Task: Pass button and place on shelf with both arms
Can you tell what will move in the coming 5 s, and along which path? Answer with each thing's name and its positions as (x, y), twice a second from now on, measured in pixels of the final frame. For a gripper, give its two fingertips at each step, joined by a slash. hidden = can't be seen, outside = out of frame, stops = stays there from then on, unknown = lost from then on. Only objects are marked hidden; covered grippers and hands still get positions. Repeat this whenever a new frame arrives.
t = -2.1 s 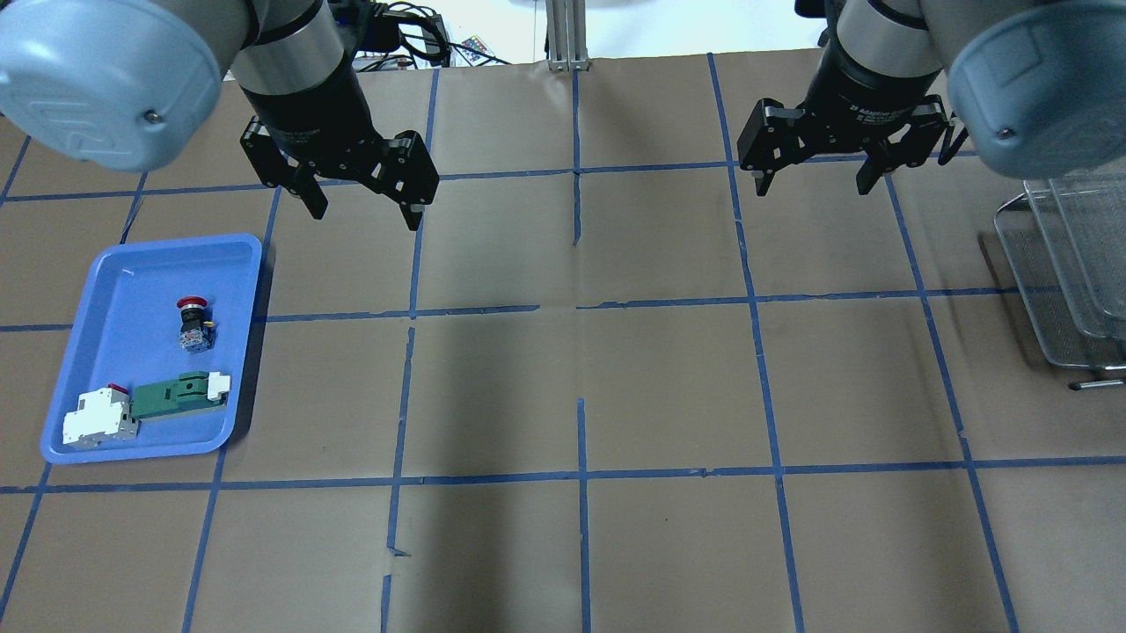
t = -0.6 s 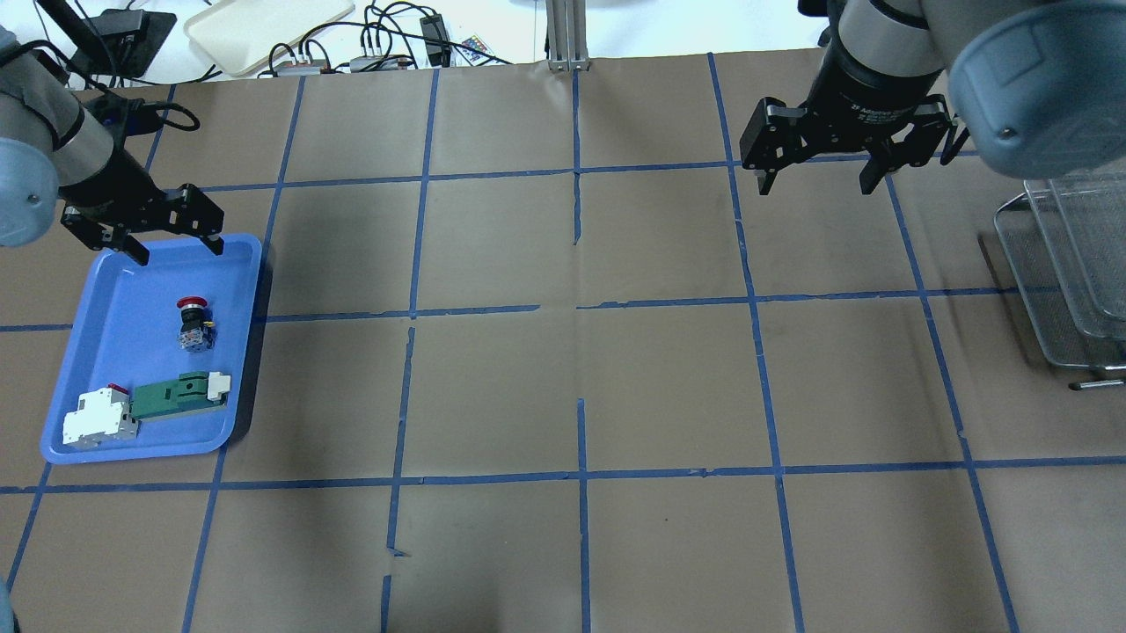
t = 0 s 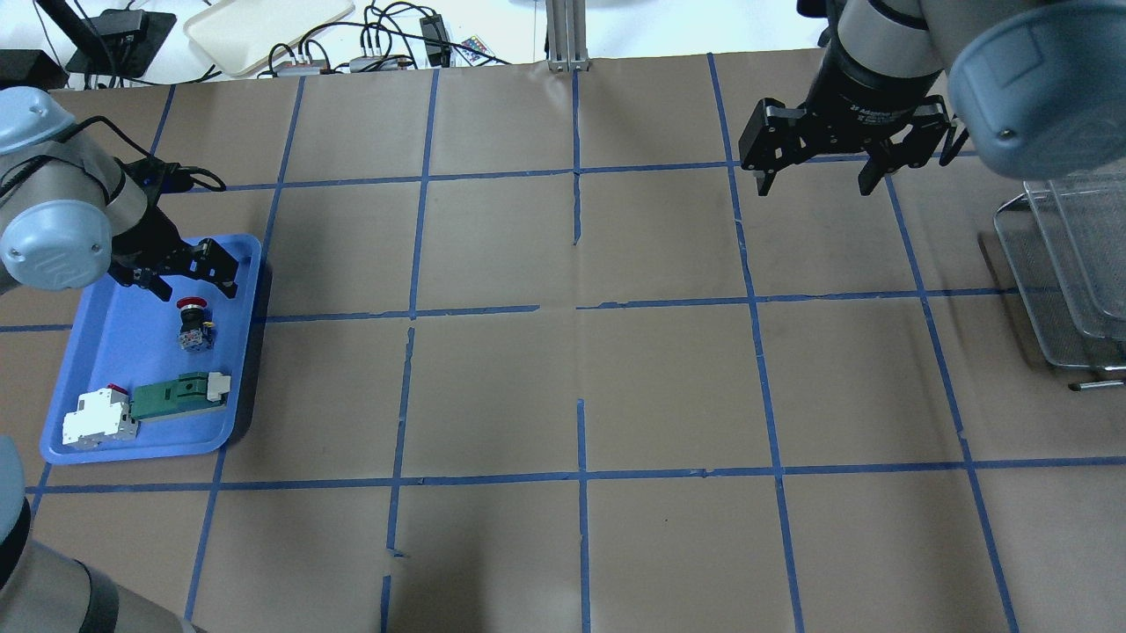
red push button: (194, 324) (194, 324) (194, 323) (192, 279) (232, 193) (367, 153) (518, 146) (629, 135) (695, 122) (731, 118) (741, 117)
robot's left gripper: (171, 296)/(231, 292) (163, 335)/(220, 331) (178, 342)/(214, 339) (181, 302)/(205, 306) (220, 207)/(241, 221) (339, 159)/(353, 180) (490, 152)/(496, 180) (609, 146)/(615, 177) (670, 135)/(677, 168) (709, 136)/(715, 170) (716, 134)/(722, 168)
robot's right gripper: (766, 188)/(860, 187) (766, 188)/(859, 188) (765, 188)/(859, 188) (765, 188)/(859, 188) (765, 188)/(859, 188) (739, 181)/(830, 185) (744, 163)/(821, 157) (805, 167)/(857, 127) (803, 173)/(822, 101) (810, 142)/(817, 56) (805, 143)/(814, 57)

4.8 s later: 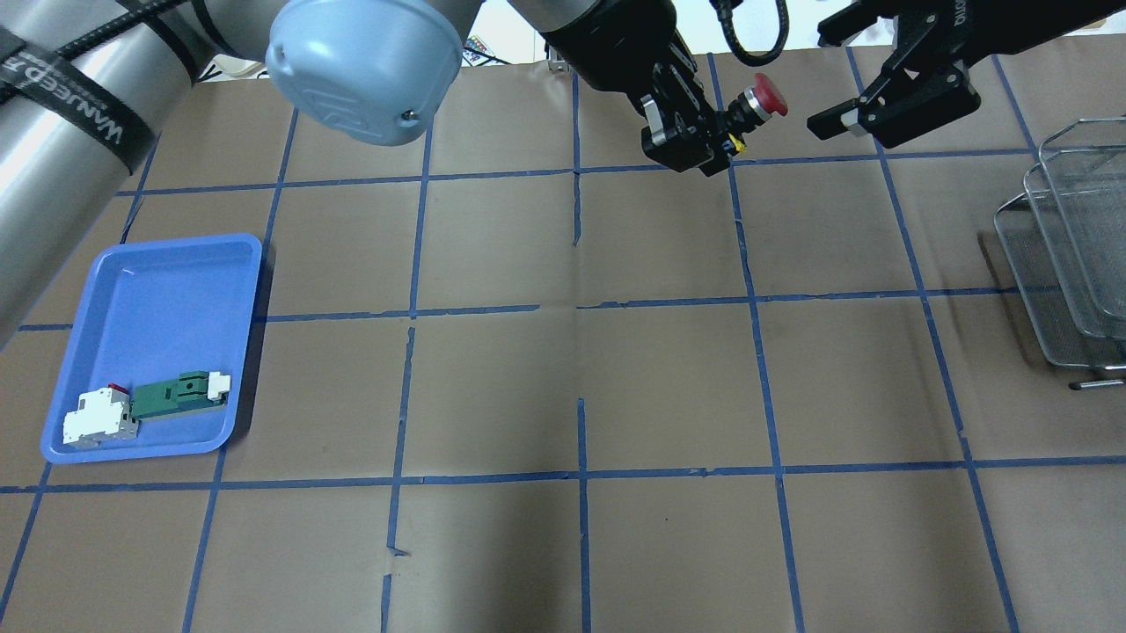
red push button: (741, 118) (741, 117) (741, 115) (743, 113) (744, 117) (744, 123) (745, 122) (746, 121) (744, 117) (745, 120) (836, 135)
robot's left gripper: (714, 135)/(720, 170) (715, 131)/(721, 166) (713, 131)/(718, 166) (715, 129)/(720, 165) (718, 131)/(722, 169) (714, 142)/(719, 179) (713, 138)/(718, 177) (714, 136)/(718, 175) (714, 134)/(718, 173) (693, 105)/(703, 182) (570, 69)/(597, 145)
robot's right gripper: (810, 128)/(820, 40) (801, 161)/(809, 75) (794, 169)/(800, 82) (776, 164)/(782, 76) (767, 150)/(775, 62) (761, 152)/(770, 67) (750, 159)/(758, 75) (738, 157)/(747, 85) (733, 141)/(738, 102) (734, 139)/(738, 106) (822, 156)/(826, 128)

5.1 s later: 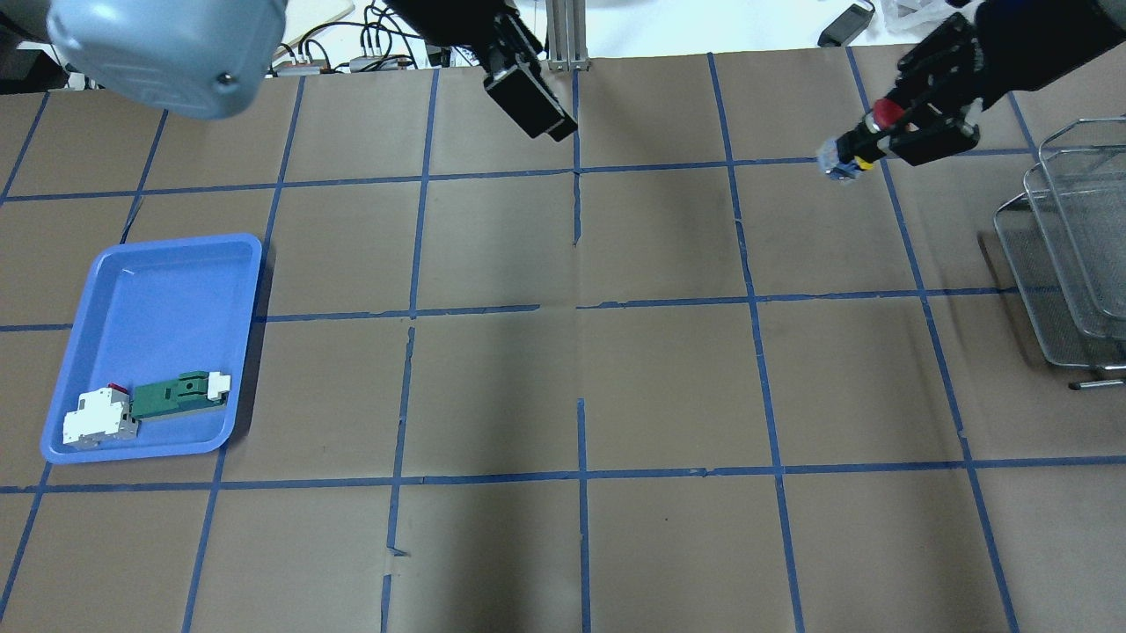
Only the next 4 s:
red push button: (862, 139) (1059, 123) hidden hidden hidden hidden hidden hidden hidden
robot's left gripper: (536, 63)/(569, 134) (399, 115)/(457, 161) (324, 167)/(401, 190) (294, 180)/(379, 185) (285, 181)/(373, 182) (281, 165)/(371, 166) (275, 182)/(367, 183) stops
robot's right gripper: (858, 155)/(863, 128) (1075, 138)/(1086, 113) outside outside outside outside (996, 178)/(1069, 127) (816, 186)/(913, 165) (789, 184)/(887, 182)

